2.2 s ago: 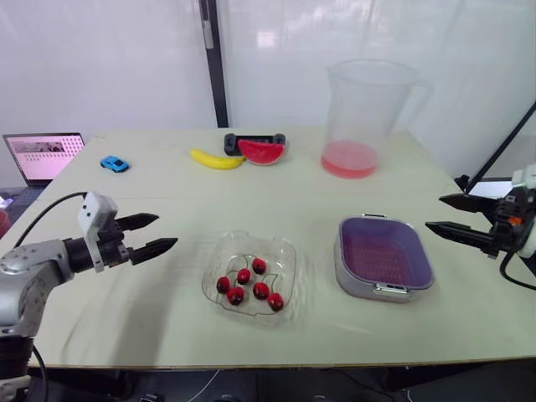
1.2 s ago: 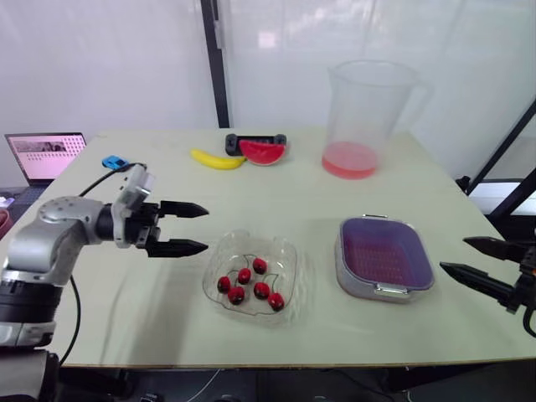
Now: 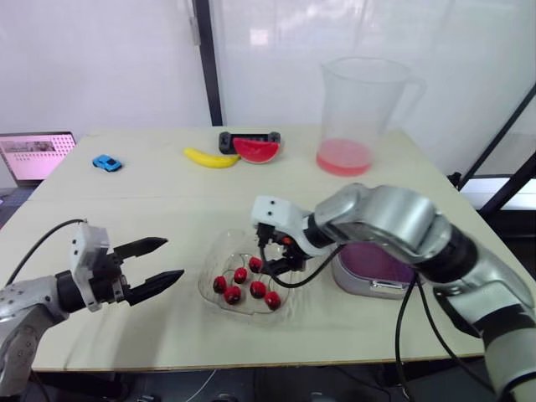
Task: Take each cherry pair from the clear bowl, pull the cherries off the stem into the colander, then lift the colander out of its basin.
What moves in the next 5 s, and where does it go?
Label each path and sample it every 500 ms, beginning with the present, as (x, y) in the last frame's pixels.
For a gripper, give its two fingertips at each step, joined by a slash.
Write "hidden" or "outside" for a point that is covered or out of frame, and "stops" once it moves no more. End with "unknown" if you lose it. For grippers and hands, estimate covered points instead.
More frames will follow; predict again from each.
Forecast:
red cherry: (255, 264) (255, 263) (257, 260) (258, 260) (258, 256) (266, 224) (276, 187) (281, 165) (276, 168) (268, 168) (268, 173)
red cherry: (240, 275) (240, 274) (242, 271) (244, 271) (244, 273) (250, 238) (256, 195) (258, 171) (253, 176) (245, 175) (243, 178)
red cherry: (232, 294) (232, 293) (237, 290) (241, 290) (244, 293) stops
red cherry: (219, 284) (219, 282) (223, 282) (226, 284) (228, 289) stops
red cherry: (258, 290) (258, 289) (263, 285) (270, 284) stops
red cherry: (272, 300) (272, 300) (278, 294) (282, 295) stops
green forked cherry stem: (245, 258) (245, 257) (246, 255) (247, 254) (246, 253) (257, 217) (269, 173) (275, 147) (270, 150) (262, 149) (263, 154)
green forked cherry stem: (268, 279) (268, 279) (274, 274) (282, 273) stops
clear plastic bowl: (246, 276) (246, 275) (250, 272) (254, 271) stops
left gripper: (168, 240)/(184, 271) (167, 239)/(184, 269) (166, 235)/(185, 267) (171, 235)/(188, 267) (173, 229)/(191, 259) (197, 197)/(212, 219) (225, 159)/(239, 172) (250, 135)/(261, 142) (269, 131)/(274, 136) (271, 126)/(273, 129) (274, 131)/(276, 133)
right gripper: (261, 254)/(260, 271) (255, 256)/(247, 275) (257, 256)/(247, 274) (261, 254)/(253, 271) (262, 251)/(255, 262) (271, 220)/(261, 230) (282, 182)/(269, 192) (286, 160)/(272, 170) (282, 162)/(268, 173) (291, 168)/(266, 190) (288, 172)/(261, 198)

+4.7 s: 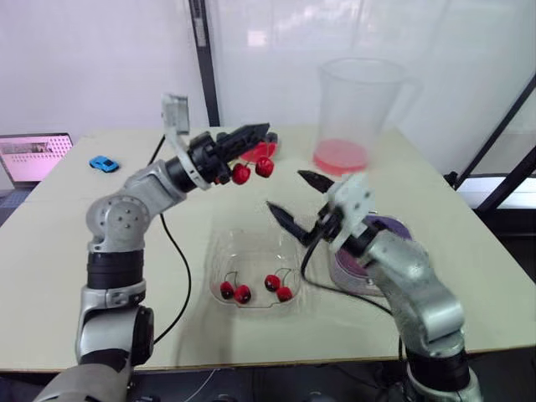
red cherry: (264, 167) (271, 177) (274, 182) (285, 190) (313, 212) (346, 233) (379, 254) (385, 259) (386, 260) (388, 261) (391, 261)
red cherry: (240, 173) (246, 182) (247, 187) (245, 187) (243, 184) (235, 195) (226, 209) (247, 195) (251, 196) (254, 196) (262, 234)
green forked cherry stem: (259, 148) (266, 158) (270, 163) (267, 163) (264, 164) (254, 175) (244, 188) (265, 172) (268, 174) (270, 176) (271, 183)
left gripper: (268, 124)/(270, 126) (278, 135)/(280, 138) (283, 143)/(285, 145) (281, 142)/(283, 145) (279, 140)/(281, 142) (268, 152)/(270, 154) (255, 168)/(257, 169) (278, 147)/(280, 149) (281, 149)/(283, 151) (284, 151)/(286, 154) (288, 157)/(290, 159)
right gripper: (297, 172)/(266, 201) (282, 173)/(257, 196) (273, 174)/(254, 190) (284, 184)/(268, 196) (311, 204)/(299, 221) (339, 204)/(332, 229) (367, 199)/(366, 233) (260, 198)/(250, 219) (256, 195)/(246, 212) (253, 192)/(243, 206) (260, 228)/(250, 243)

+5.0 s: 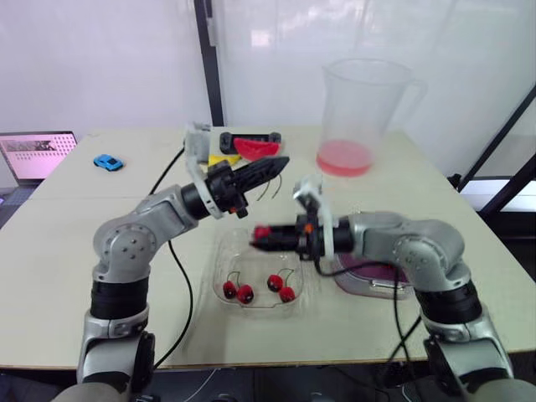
red cherry: (391, 261) (394, 260) (397, 260) (399, 260) (399, 260) (398, 260) (396, 259) (389, 255) (385, 253) stops
red cherry: (262, 234) (361, 204) (362, 255) (377, 251) (385, 248) (388, 247) (389, 246) (385, 243) (382, 241) stops
green forked cherry stem: (271, 183) (254, 187) (251, 200) (228, 201) (168, 227) (124, 261) (115, 261) (111, 262) hidden hidden hidden
left gripper: (288, 157)/(290, 159) (268, 164)/(270, 166) (265, 178)/(267, 180) (240, 180)/(242, 182) (176, 207)/(178, 209) (116, 245)/(129, 242) (122, 221)/(145, 231) (154, 229)/(168, 256) (163, 248)/(172, 277) (162, 250)/(171, 280) (161, 252)/(169, 284)
right gripper: (260, 228)/(250, 243) (358, 199)/(348, 215) (363, 234)/(365, 255) (348, 197)/(352, 228) (312, 174)/(315, 205) (300, 180)/(304, 211) (298, 185)/(300, 220) (280, 212)/(279, 249) (263, 240)/(262, 272) (257, 260)/(253, 285) (250, 279)/(245, 298)

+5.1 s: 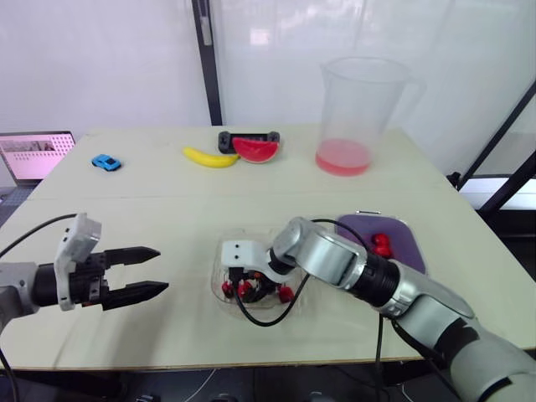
red cherry: (382, 251) hidden hidden hidden hidden hidden hidden (376, 244) (374, 243) hidden hidden
red cherry: (380, 240) hidden hidden hidden hidden hidden hidden (359, 239) stops
red cherry: (245, 291) (245, 264) (256, 231) (264, 213) (260, 212) (260, 211) (269, 214) (278, 216) (282, 214) (308, 221) (343, 235)
red cherry: (228, 288) (224, 265) (238, 232) (246, 216) (242, 215) (242, 214) (250, 216) (257, 217) stops
green forked cherry stem: (231, 275) (229, 248) (242, 213) (249, 195) (246, 198) (245, 197) (250, 199) (255, 200) (255, 198) (260, 198) (262, 198)
left gripper: (161, 253)/(169, 285) (164, 231)/(174, 259) (192, 202)/(201, 226) (232, 180)/(241, 202) (253, 184)/(256, 191) (256, 185)/(258, 187) (266, 186)/(268, 189) (275, 187)/(277, 190) (274, 183)/(276, 186) stops
right gripper: (249, 283)/(243, 301) (249, 259)/(244, 271) (257, 224)/(253, 238) (261, 204)/(260, 221) (257, 203)/(259, 221) (266, 189)/(263, 228) (266, 191)/(260, 229) (265, 198)/(256, 228) (273, 206)/(266, 225) (305, 213)/(296, 230) (342, 226)/(333, 243)

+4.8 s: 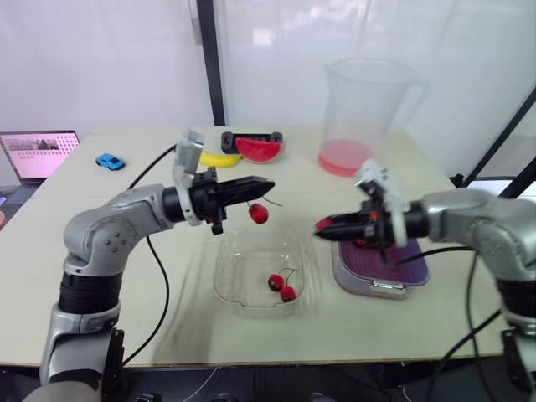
red cherry: (324, 225) (371, 250) (380, 261) (381, 265) (383, 268) (385, 270) (387, 271) (387, 270) (396, 274) (405, 278) (408, 280)
red cherry: (259, 214) (257, 214) (269, 207) (273, 204) (274, 203) (271, 201) (296, 211) (373, 228) (375, 257) (377, 281) (379, 283)
green forked cherry stem: (262, 198) (261, 198) (271, 190) (275, 189) (278, 189) (277, 189) (278, 192) (272, 192) (226, 201) (172, 221) (104, 272)
left gripper: (274, 182)/(276, 184) (272, 183)/(273, 186) (283, 174)/(284, 177) (287, 172)/(289, 175) (289, 173)/(290, 176) (288, 173)/(290, 176) (288, 175)/(289, 177) (281, 173)/(283, 176) (235, 184)/(237, 186) (180, 204)/(182, 206) (105, 251)/(112, 250)
right gripper: (324, 218)/(313, 234) (368, 239)/(363, 258) (320, 207)/(317, 234) (288, 198)/(283, 222) (265, 198)/(259, 216) (263, 198)/(258, 209) (293, 205)/(285, 218) (373, 222)/(363, 234) (335, 199)/(331, 225) (300, 184)/(302, 220) (287, 197)/(289, 234)

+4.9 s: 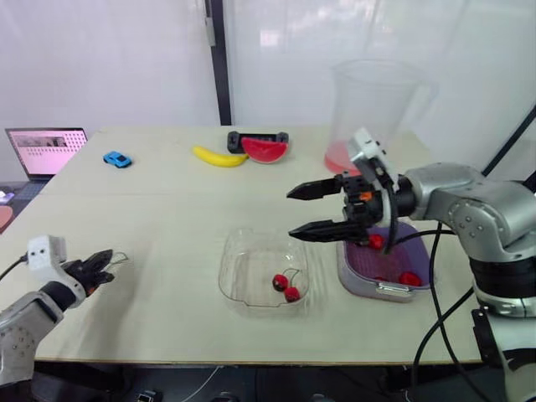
red cherry: (380, 283) (376, 281) (371, 278) (363, 273) (361, 272) hidden hidden (362, 268) hidden hidden hidden
green forked cherry stem: (116, 260) (115, 260) (112, 261) (105, 264) hidden hidden (109, 262) hidden hidden hidden hidden
green forked cherry stem: (105, 271) (101, 276) (98, 279) (91, 283) hidden hidden hidden hidden hidden hidden hidden
left gripper: (111, 250)/(113, 252) (77, 255)/(106, 243) (125, 210)/(144, 222) (180, 215)/(186, 253) (174, 232)/(183, 269) (170, 238)/(181, 274) (169, 237)/(180, 273) (173, 236)/(185, 271) (175, 233)/(187, 269) stops
right gripper: (286, 196)/(288, 234) (292, 199)/(293, 236) (302, 203)/(303, 241) (297, 223)/(294, 260) (277, 255)/(271, 284) (273, 271)/(267, 292) (275, 273)/(271, 290) (272, 268)/(263, 292) (276, 274)/(270, 298) (274, 273)/(265, 293) (278, 275)/(273, 291)

